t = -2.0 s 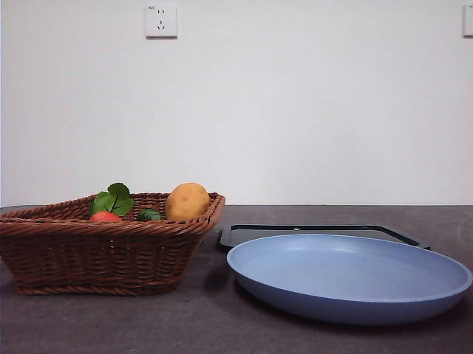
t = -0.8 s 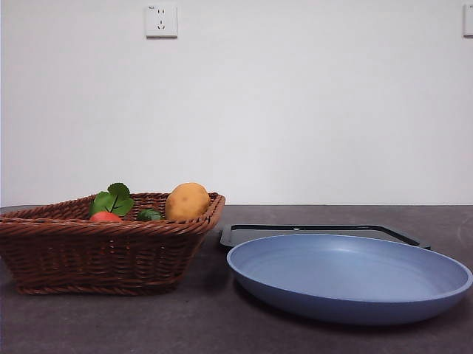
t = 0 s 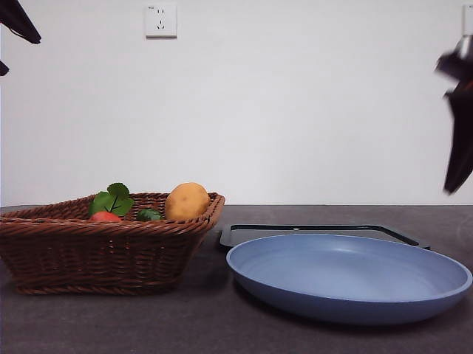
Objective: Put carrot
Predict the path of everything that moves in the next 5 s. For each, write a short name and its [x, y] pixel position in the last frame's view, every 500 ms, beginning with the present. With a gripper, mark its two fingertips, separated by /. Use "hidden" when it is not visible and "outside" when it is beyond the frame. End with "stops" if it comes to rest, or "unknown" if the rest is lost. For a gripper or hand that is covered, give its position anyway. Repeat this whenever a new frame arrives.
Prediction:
blue plate: [349, 278] [348, 276] [357, 231] [380, 183] [380, 184] [380, 185] [378, 181] [365, 174] [361, 172] [364, 206] [324, 209]
carrot with green leaves: [106, 227] [106, 227] [106, 227] [106, 227] [106, 228] [130, 208] [232, 59] [313, 93] [349, 148] [376, 185] [333, 198]
left gripper: [7, 72]/[39, 41] [8, 72]/[40, 41] [36, 109]/[81, 67] [78, 226]/[132, 214] [68, 246]/[129, 240] [111, 223]/[134, 219] [209, 79]/[245, 64] [291, 111]/[331, 107] [310, 165]/[363, 160] [286, 57]/[340, 24] outside
right gripper: [448, 192]/[472, 201] [417, 271]/[436, 284] [441, 216]/[450, 229] [469, 164]/[472, 177] [469, 164]/[472, 178] [469, 164]/[472, 177] [464, 161]/[472, 174] [452, 157]/[462, 170] [450, 157]/[460, 170] [465, 185]/[471, 197] [390, 201]/[397, 205]

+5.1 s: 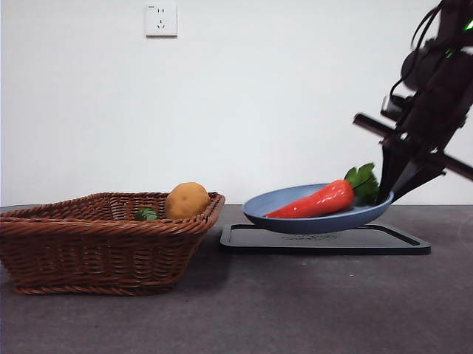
blue plate: [318, 209] [313, 225] [312, 229] stops
carrot with green leaves: [327, 199] [324, 214] stops
left gripper: outside [219, 0]/[255, 0] outside [81, 58]/[85, 53] [2, 80]/[5, 75] outside outside outside outside outside outside
right gripper: [379, 203]/[387, 205] [370, 212]/[393, 224] [400, 178]/[409, 181] [405, 93]/[409, 95] [424, 88]/[428, 94] [428, 98]/[431, 105] [427, 98]/[431, 105] [432, 94]/[436, 102] [443, 85]/[446, 92] outside outside

